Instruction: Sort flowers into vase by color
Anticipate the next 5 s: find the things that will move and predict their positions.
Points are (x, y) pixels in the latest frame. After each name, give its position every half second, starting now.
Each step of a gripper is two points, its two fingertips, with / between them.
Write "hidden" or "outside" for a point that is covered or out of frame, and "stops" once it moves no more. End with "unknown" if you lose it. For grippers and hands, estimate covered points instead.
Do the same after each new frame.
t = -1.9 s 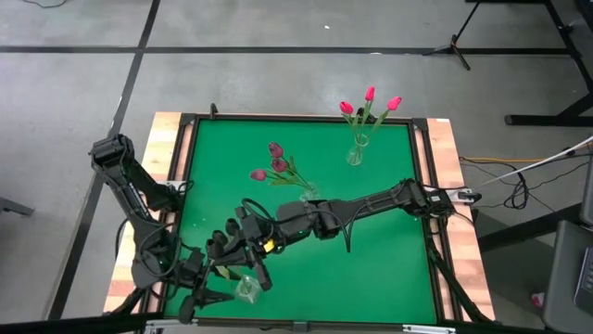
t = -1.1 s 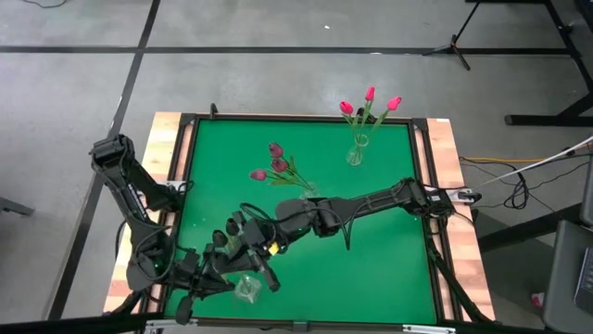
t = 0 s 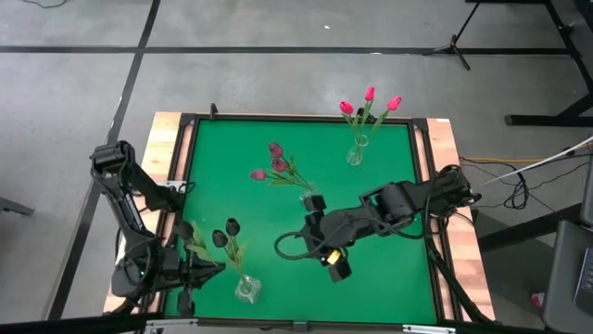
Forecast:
black tulip: (198, 247) (207, 252) (216, 257) (224, 261) (220, 274) (215, 290) (214, 295) stops
robot's left gripper: (224, 267)/(224, 267) (237, 276)/(237, 276) (239, 276)/(239, 276) (242, 276)/(242, 278) (238, 281)/(237, 290) (228, 291)/(225, 301) (217, 293)/(214, 304) (198, 291)/(195, 302) (185, 282)/(181, 292) (138, 288)/(127, 298) (138, 262)/(127, 270)
robot's right gripper: (302, 256)/(296, 238) (310, 243)/(306, 227) (312, 241)/(309, 226) (312, 241)/(309, 226) (315, 243)/(311, 228) (317, 248)/(312, 232) (318, 249)/(313, 234) (324, 244)/(320, 228) (371, 201)/(368, 184) (433, 212)/(419, 195) (451, 208)/(437, 191)

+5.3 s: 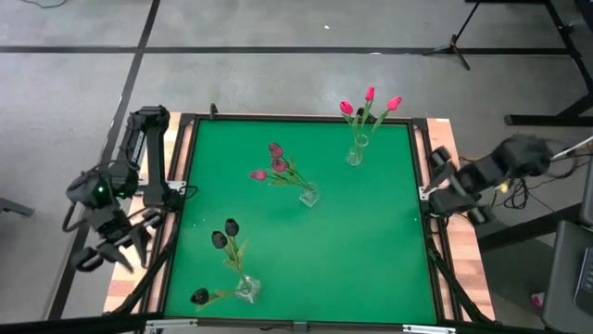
robot's left gripper: (143, 264)/(132, 272) (120, 276)/(108, 280) (103, 229)/(90, 230) (66, 195)/(53, 197) (60, 220)/(44, 221) (19, 227)/(4, 229) (67, 261)/(52, 265) (104, 271)/(93, 275) (122, 254)/(112, 261) (114, 199)/(105, 207) (139, 234)/(129, 238)
robot's right gripper: (435, 210)/(424, 194) (417, 220)/(407, 207) (442, 207)/(431, 193) (486, 173)/(475, 158) (486, 176)/(474, 161) (484, 179)/(472, 164) (480, 180)/(469, 166) (476, 185)/(464, 171) (483, 194)/(469, 180) (481, 195)/(467, 182) (428, 212)/(417, 200)

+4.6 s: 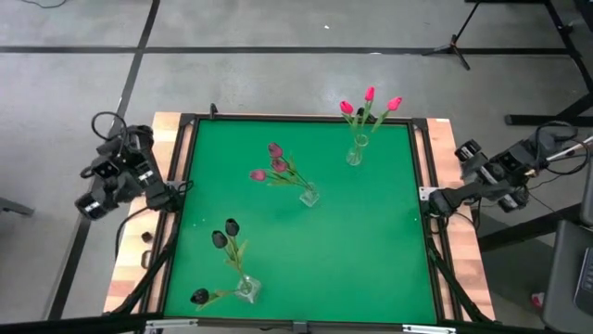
robot's left gripper: (115, 204)/(105, 210) (139, 237)/(129, 241) (153, 252)/(143, 255) (180, 263)/(172, 267) (191, 252)/(184, 258) (204, 241)/(198, 248) (220, 227)/(215, 234) stops
robot's right gripper: (475, 195)/(462, 182) (421, 217)/(410, 204) (390, 226)/(383, 215) (384, 233)/(378, 220) stops

